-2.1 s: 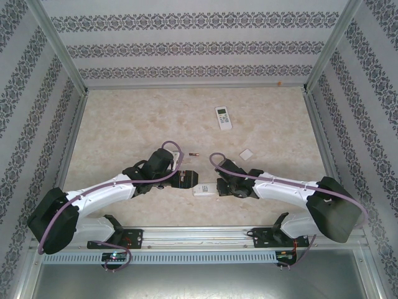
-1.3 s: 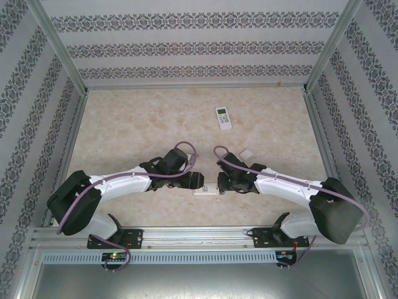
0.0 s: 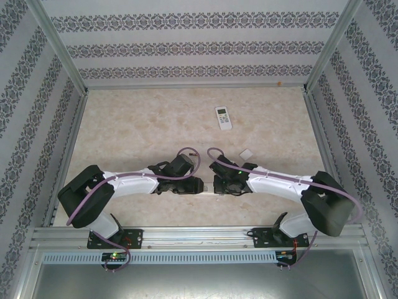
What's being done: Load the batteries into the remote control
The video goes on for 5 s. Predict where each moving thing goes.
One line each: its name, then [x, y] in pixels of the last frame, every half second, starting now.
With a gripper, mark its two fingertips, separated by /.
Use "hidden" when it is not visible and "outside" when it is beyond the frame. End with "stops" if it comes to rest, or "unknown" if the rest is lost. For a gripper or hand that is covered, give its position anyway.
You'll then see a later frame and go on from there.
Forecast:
robot's right gripper: [219, 187]/[221, 187] [229, 183]/[234, 184] [224, 181]/[229, 183] [224, 183]/[226, 184] [223, 186]/[227, 187] [223, 188]/[227, 189] [222, 189]/[224, 190] stops

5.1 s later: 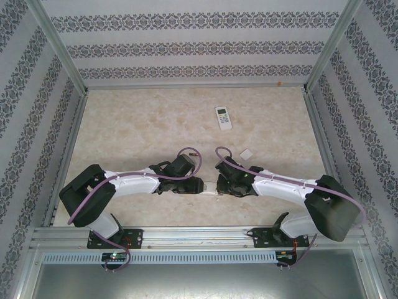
robot's left gripper: [192, 189]/[201, 189] [192, 188]/[201, 188] [189, 184]/[198, 184] [188, 183]/[198, 184] [193, 180]/[202, 180] [193, 182]/[202, 183] [193, 183]/[202, 184] [193, 184]/[202, 184] [192, 181]/[202, 182] [185, 174]/[200, 176] [182, 171]/[201, 174]
robot's right gripper: [221, 187]/[224, 188] [219, 184]/[225, 186] [221, 183]/[224, 184] [221, 184]/[223, 185] [221, 185]/[223, 185] [221, 185]/[223, 185] [222, 188]/[225, 189] [222, 189]/[224, 189] [222, 186]/[224, 187] [221, 177]/[226, 178] [240, 150]/[260, 144]

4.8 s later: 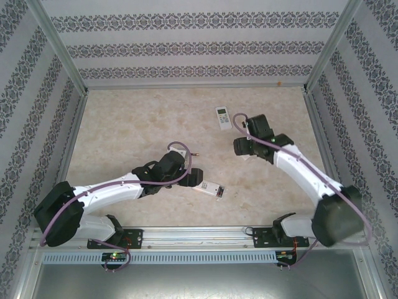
white battery cover: [246, 154] [246, 154] hidden hidden hidden hidden hidden hidden [220, 193] stops
robot's left gripper: [182, 172]/[200, 175] [183, 172]/[202, 176] [183, 170]/[202, 175] [173, 165]/[191, 166] [169, 167]/[187, 166] [169, 167]/[187, 167] [171, 171]/[188, 170] [183, 175]/[198, 176] [186, 184]/[199, 187] stops
robot's right gripper: [238, 146]/[255, 144] [239, 155]/[255, 146] [242, 155]/[249, 150] [220, 170]/[227, 162] [217, 196]/[222, 186] [216, 196]/[221, 185] [213, 193]/[221, 177] [223, 188]/[238, 189] [223, 189]/[232, 192] [222, 187]/[231, 190] [222, 184]/[231, 187]

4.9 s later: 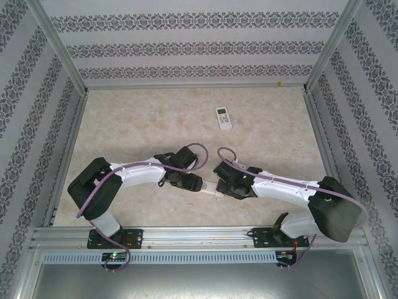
white remote control: [210, 188] [210, 188] [209, 188] [209, 189] [209, 189] [204, 187] [190, 181] [168, 165] [149, 145] [147, 141] [145, 137]
white battery cover: [220, 192] [220, 192] [220, 192] [219, 194] [219, 194] [214, 193] [206, 192] hidden hidden hidden hidden
robot's left gripper: [186, 184]/[198, 187] [186, 184]/[198, 187] [186, 184]/[198, 187] [184, 183]/[199, 186] [162, 170]/[178, 164] [162, 171]/[176, 162] [173, 170]/[182, 163] [172, 167]/[174, 166] [138, 125]/[141, 125] [139, 126]/[142, 127] [145, 130]/[155, 131]
robot's right gripper: [222, 186]/[231, 189] [223, 184]/[231, 188] [219, 188]/[225, 189] [216, 180]/[226, 183] [201, 187]/[216, 175] [203, 194]/[211, 186] [182, 182]/[189, 178] [173, 178]/[187, 175] [205, 160]/[221, 160] [219, 161]/[236, 162] [225, 161]/[242, 164]

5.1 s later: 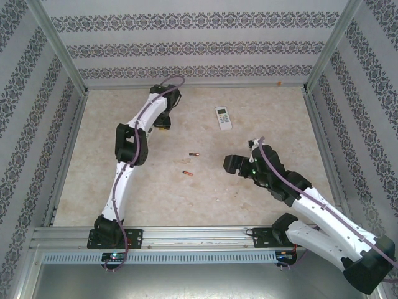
white remote control: [223, 118] [223, 118] [223, 118] [223, 118] [221, 117] [215, 117] [207, 121] [190, 142] [183, 145] [180, 143] [179, 134]
robot's left gripper: [146, 128]/[159, 129] [152, 121]/[171, 116] [149, 147]/[164, 146] [148, 152]/[164, 150] [148, 152]/[164, 150] [148, 155]/[163, 151] [166, 142]/[177, 134] [180, 135]/[185, 131] [174, 137]/[175, 135] [171, 138]/[172, 136] [159, 134]/[168, 121]
robot's right gripper: [227, 160]/[244, 163] [227, 130]/[248, 131] [216, 121]/[235, 118] [219, 120]/[231, 118] [220, 127]/[233, 125] [224, 129]/[233, 127] [208, 141]/[218, 138] [194, 160]/[202, 155] [190, 161]/[204, 144] [184, 154]/[188, 145] [191, 148]/[194, 145]

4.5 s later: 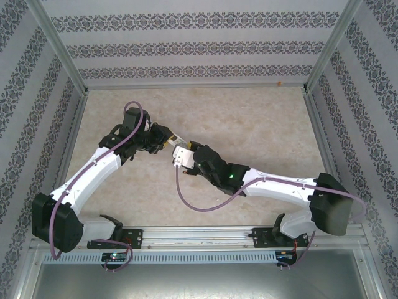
white remote control: [180, 143] [179, 134] [177, 124] [176, 115] [175, 117] [174, 119] [175, 121] [183, 127] [182, 123] [178, 119] [176, 118]
robot's left gripper: [171, 138]/[172, 136] [159, 135]/[168, 122] [174, 108]/[178, 101] [178, 106]/[177, 104] [173, 106]/[173, 106] [173, 110]/[174, 110] [174, 111]/[175, 110] [182, 117]/[183, 116] [177, 111]/[178, 110] stops
robot's right gripper: [184, 154]/[188, 145] [191, 148]/[193, 145] [193, 124]/[194, 124] [181, 121]/[183, 122] [192, 133]/[198, 136] [181, 127]/[184, 129] [185, 130]/[188, 132] [196, 140]/[197, 141] [203, 141]/[205, 143] [193, 136]/[199, 140] [186, 130]/[189, 133]

